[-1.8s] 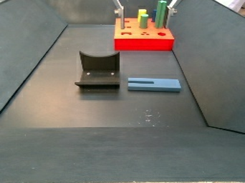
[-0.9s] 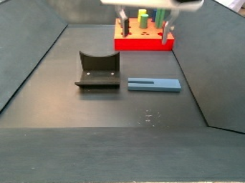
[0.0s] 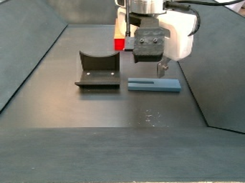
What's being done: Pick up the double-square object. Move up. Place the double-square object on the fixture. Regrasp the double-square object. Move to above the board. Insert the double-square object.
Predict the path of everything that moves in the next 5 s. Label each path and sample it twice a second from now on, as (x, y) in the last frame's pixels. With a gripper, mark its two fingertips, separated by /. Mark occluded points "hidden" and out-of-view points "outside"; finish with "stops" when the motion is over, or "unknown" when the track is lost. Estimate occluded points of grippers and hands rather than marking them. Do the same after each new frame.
blue double-square object: (154, 84) (154, 84) (154, 84) (154, 85) (153, 86) (152, 86) (153, 78) (154, 68) (151, 57) (147, 46) (144, 35)
gripper: (138, 62)/(159, 75) (142, 70)/(160, 86) (150, 76)/(165, 92) (154, 81)/(162, 91) (154, 82)/(160, 90) (153, 84)/(158, 91) (154, 75)/(160, 83) (155, 65)/(162, 73) (158, 51)/(165, 58) (162, 32)/(170, 39) (146, 29)/(156, 34)

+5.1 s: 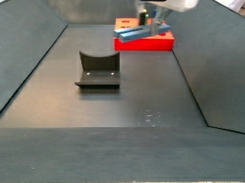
blue double-square object: (143, 32) (127, 33) (111, 30) (95, 22) (97, 23) (99, 23) (100, 43) (100, 55) (99, 57) stops
gripper: (142, 29)/(152, 34) (124, 31)/(135, 34) (107, 32)/(119, 34) (90, 19)/(105, 21) (90, 16)/(105, 18) (91, 16)/(106, 17) (93, 38)/(106, 37) (93, 55)/(105, 54) (87, 55)/(110, 55) (81, 41)/(110, 41) (77, 21)/(109, 20)

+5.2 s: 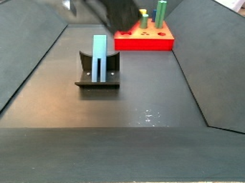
blue double-square object: (99, 58) (99, 58) (99, 58) (99, 58) (99, 58) (99, 58) (99, 58) (99, 58) (99, 58) (96, 55) (88, 41)
gripper: (76, 11)/(108, 10) outside outside outside outside outside outside (83, 20)/(113, 17) (85, 41)/(113, 39) (94, 51)/(105, 51) (82, 35)/(95, 35)

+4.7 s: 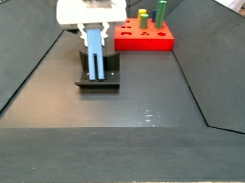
blue double-square object: (95, 53) (83, 33) (67, 7) hidden hidden hidden hidden hidden hidden (118, 5) (121, 5)
gripper: (90, 47)/(102, 46) (76, 26)/(90, 25) outside outside outside outside outside outside outside outside outside

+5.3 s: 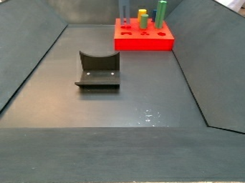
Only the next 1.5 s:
blue double-square object: (124, 6) (125, 8) (125, 10) (125, 15)
gripper: outside outside (120, 1)/outside (120, 8)/(129, 7)

